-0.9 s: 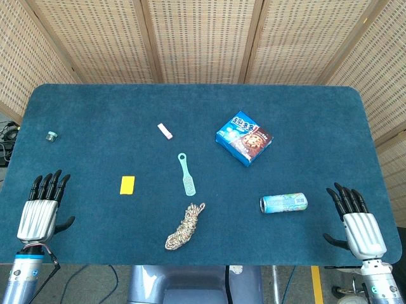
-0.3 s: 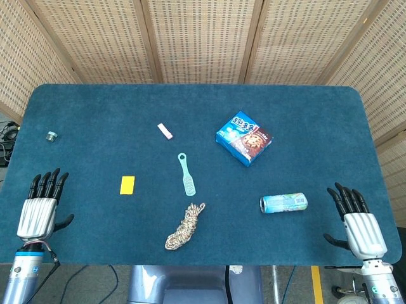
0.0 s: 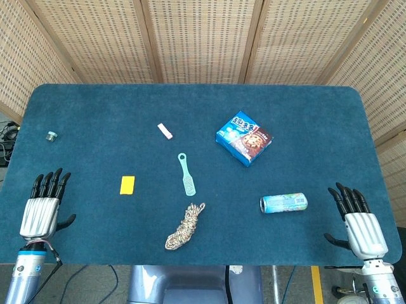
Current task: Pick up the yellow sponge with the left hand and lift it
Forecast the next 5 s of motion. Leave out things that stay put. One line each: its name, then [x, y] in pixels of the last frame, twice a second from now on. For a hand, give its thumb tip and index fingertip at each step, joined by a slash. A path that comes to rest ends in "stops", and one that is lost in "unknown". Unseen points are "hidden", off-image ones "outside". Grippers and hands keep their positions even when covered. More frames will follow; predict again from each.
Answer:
left robot hand: [75, 215]/[70, 173] [92, 207]/[89, 166] [117, 199]/[120, 161] [122, 198]/[126, 161] [126, 195]/[131, 160] [127, 185]/[132, 155] [130, 189]/[134, 160] [127, 193]/[132, 163] [123, 194]/[125, 173] [124, 194]/[126, 176] [126, 194]/[128, 177]

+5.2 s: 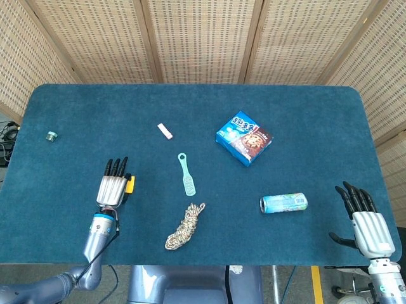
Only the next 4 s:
thin yellow sponge: [128, 184] [128, 184] [128, 183] [128, 183] [128, 183] [128, 181] [131, 176] [141, 166] [156, 165]
left robot hand: [127, 193]/[129, 177] [128, 191]/[129, 183] [127, 189]/[129, 185] [128, 189]/[129, 185] [128, 188]/[129, 186] [129, 183]/[130, 180] [131, 176]/[133, 171] [140, 166]/[142, 162] [153, 167]/[153, 163]

